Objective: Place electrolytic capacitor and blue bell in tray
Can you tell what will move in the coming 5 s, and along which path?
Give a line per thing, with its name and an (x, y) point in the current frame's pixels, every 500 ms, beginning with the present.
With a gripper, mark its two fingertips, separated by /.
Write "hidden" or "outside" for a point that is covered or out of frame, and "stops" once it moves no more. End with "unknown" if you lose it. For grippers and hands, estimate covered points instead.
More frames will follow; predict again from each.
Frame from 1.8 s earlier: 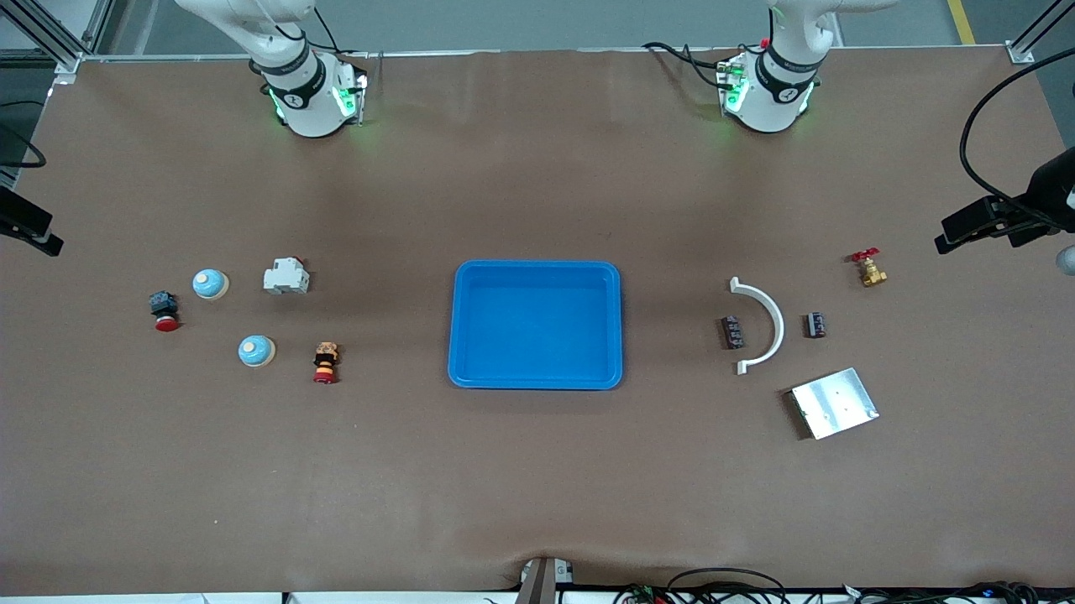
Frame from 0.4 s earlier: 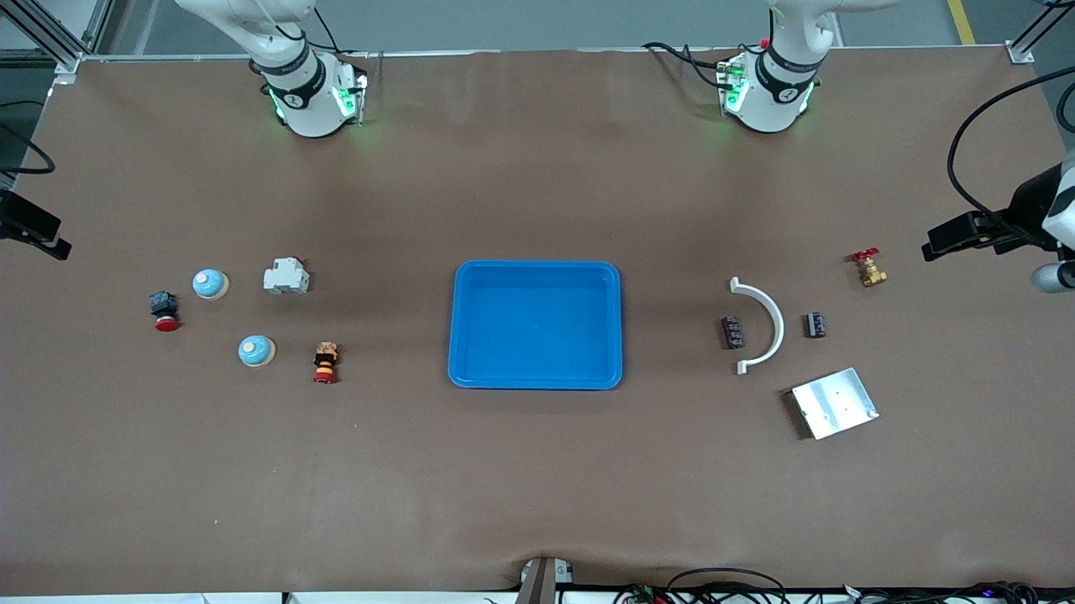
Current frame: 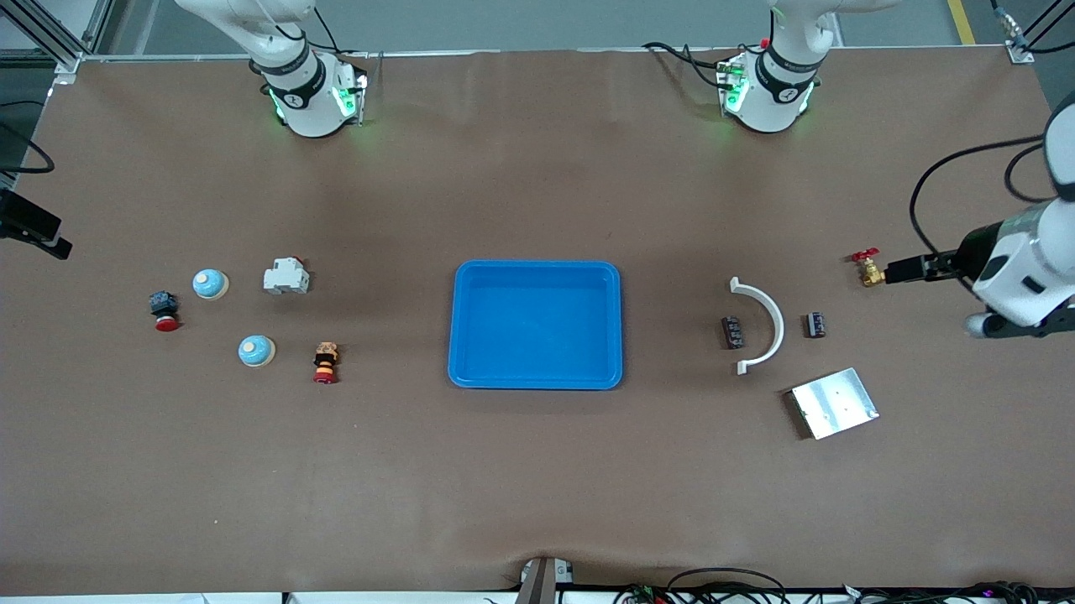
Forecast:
black electrolytic capacitor: (815, 324) (815, 324) (815, 324) (815, 324) (815, 324) (815, 324) (815, 324) (816, 324) (820, 324) (810, 318) (762, 295)
robot's left gripper: (888, 278)/(947, 271) (853, 303)/(906, 296) (832, 330)/(880, 323) (821, 333)/(867, 327) (809, 336)/(853, 331) (802, 328)/(846, 326) (797, 327)/(840, 325) (796, 327)/(839, 325) (803, 326)/(828, 325) (824, 322)/(840, 321) (845, 294)/(864, 290)
robot's right gripper: outside/(66, 253) outside/(68, 252) (12, 258)/(83, 258) (77, 294)/(135, 288) (101, 288)/(154, 280) (135, 268)/(184, 260) (143, 270)/(190, 261) (149, 277)/(195, 268) (152, 277)/(196, 269) (170, 280)/(213, 272) (180, 283)/(222, 276)

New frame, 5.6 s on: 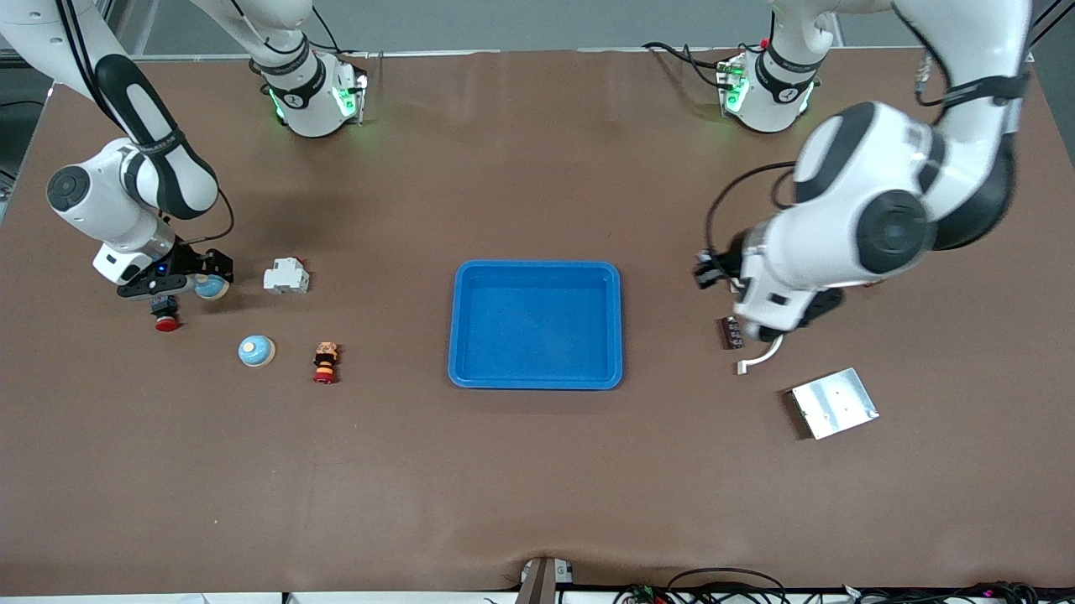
blue bell: (210, 284) (210, 283) (213, 281) (230, 273) (300, 261) (366, 257) (426, 276) (456, 293) (470, 302) (485, 311) (489, 312)
black electrolytic capacitor: (707, 268) (588, 302) (576, 317) (573, 317) (575, 312) (578, 306) hidden hidden hidden (590, 294) (590, 294)
robot's left gripper: (698, 270)/(716, 261) (586, 303)/(599, 291) (573, 316)/(585, 305) (576, 310)/(588, 299) (581, 303)/(592, 293) (579, 299)/(590, 288) (582, 300)/(593, 290) (577, 311)/(599, 290) (583, 304)/(618, 270) (661, 284)/(707, 254) (751, 271)/(808, 258)
robot's right gripper: (188, 286)/(229, 279) (195, 288)/(230, 281) (202, 285)/(230, 279) (216, 273)/(245, 270) (285, 256)/(316, 259) (353, 247)/(382, 256) (421, 269)/(449, 282) (456, 292)/(481, 307) (478, 301)/(502, 317) stops

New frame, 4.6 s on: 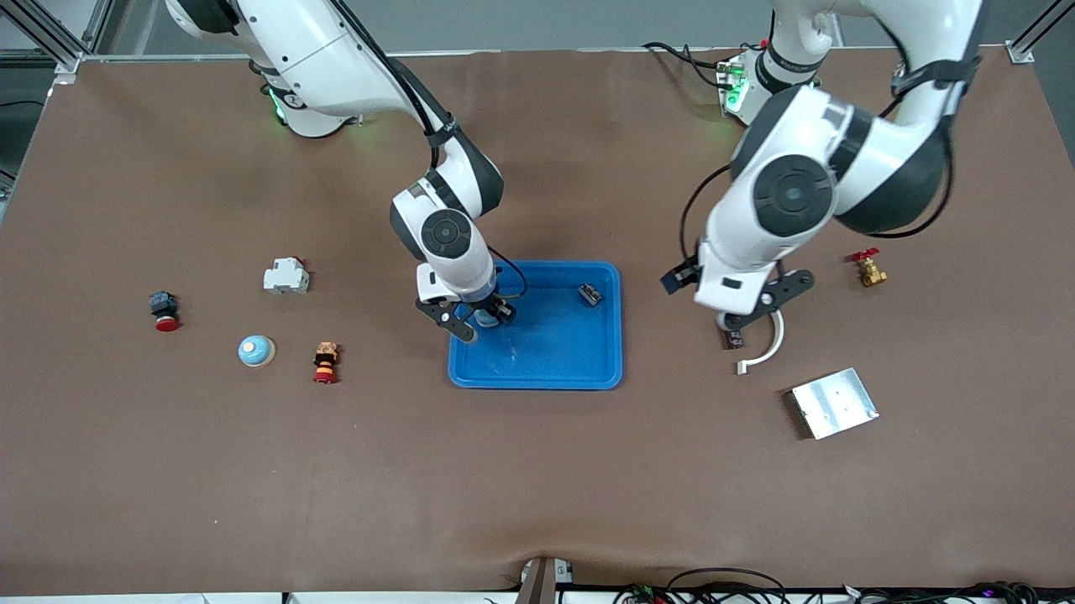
black electrolytic capacitor: (732, 332) (732, 332) (732, 332) (732, 332) (732, 332) (732, 332) (732, 332) (732, 332) (732, 332) (727, 334) (711, 341)
robot's left gripper: (675, 282)/(723, 253) (762, 271)/(819, 261) (760, 308)/(813, 303) (735, 338)/(782, 331) (720, 339)/(765, 331) (712, 332)/(755, 325) (708, 334)/(750, 326) (707, 334)/(748, 326) (713, 333)/(738, 328) (718, 334)/(732, 330) (711, 343)/(725, 338)
robot's right gripper: (479, 303)/(502, 319) (481, 303)/(505, 318) (483, 302)/(506, 317) (471, 298)/(505, 322) (428, 296)/(469, 318) (317, 305)/(367, 316) (250, 315)/(299, 317) (218, 326)/(264, 322) (204, 336)/(250, 332) (215, 349)/(260, 345) (227, 353)/(270, 348)

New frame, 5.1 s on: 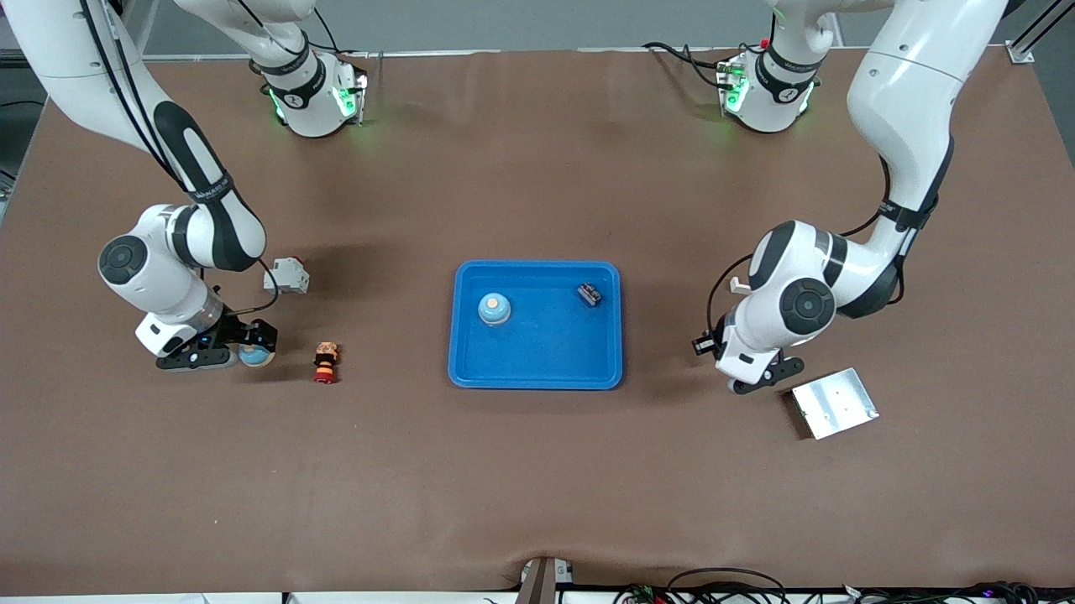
blue bell: (255, 351) (255, 351) (256, 350) (257, 348) (273, 333) (292, 318) (328, 317) (383, 331) (438, 344) (468, 352) (475, 356)
black electrolytic capacitor: (705, 344) (656, 344) (603, 348) (576, 355) (573, 356) (573, 356) (575, 355) (579, 354) stops
robot's left gripper: (704, 345)/(718, 340) (661, 347)/(675, 340) (606, 352)/(619, 343) (573, 359)/(585, 349) (565, 354)/(576, 344) (570, 355)/(581, 345) (572, 356)/(583, 346) (563, 361)/(585, 339) (571, 359)/(604, 326) (659, 317)/(701, 281) (765, 275)/(820, 248)
robot's right gripper: (227, 353)/(270, 349) (230, 353)/(272, 349) (235, 353)/(272, 350) (240, 350)/(269, 348) (245, 340)/(276, 340) (264, 309)/(297, 314) (330, 301)/(361, 310) (391, 306)/(419, 319) (437, 334)/(464, 349) (454, 348)/(480, 362) (462, 349)/(488, 363)

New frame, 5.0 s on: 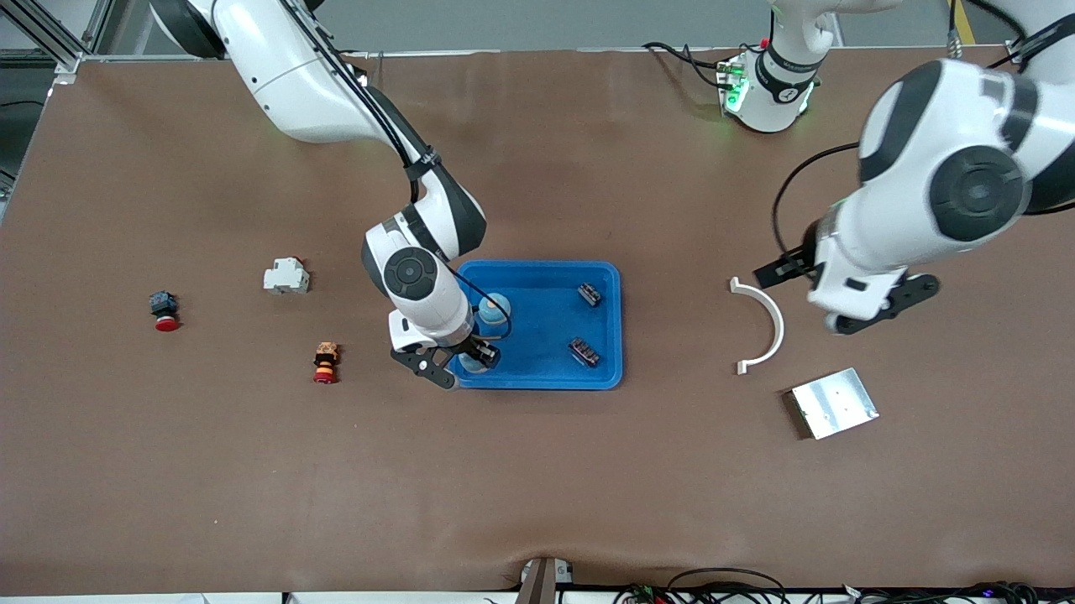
robot's left gripper: (766, 275)/(821, 248) (875, 227)/(937, 215) (910, 207)/(971, 200) (892, 217)/(950, 210) (873, 231)/(927, 225) (913, 220)/(975, 214) (945, 227)/(1008, 223) (931, 235)/(992, 227) (935, 245)/(996, 236) stops
robot's right gripper: (462, 349)/(488, 363) (472, 346)/(498, 360) (478, 348)/(503, 361) (481, 349)/(506, 363) (482, 349)/(506, 363) (482, 350)/(506, 364) (474, 347)/(510, 367) (467, 351)/(504, 373) (423, 358)/(466, 377) (383, 359)/(430, 375) (337, 362)/(387, 373)

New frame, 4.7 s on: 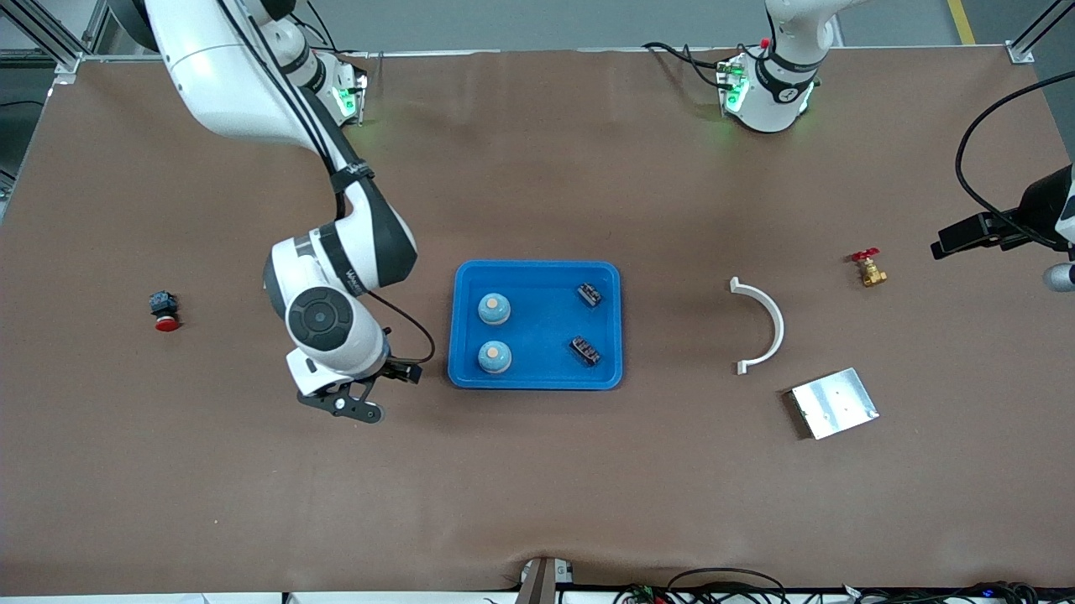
robot's left gripper: (936, 253)/(998, 245) (929, 253)/(991, 246) (931, 252)/(995, 244) (935, 251)/(1000, 243) (935, 251)/(1000, 243) (931, 248)/(997, 241) (931, 233)/(999, 227) stops
robot's right gripper: (357, 362)/(405, 376) (304, 367)/(356, 374) (183, 382)/(240, 378) (98, 358)/(161, 351) (42, 330)/(114, 324) (33, 315)/(106, 309) (29, 297)/(100, 295) (6, 276)/(76, 279) outside/(68, 274) outside/(66, 271) outside/(63, 264)

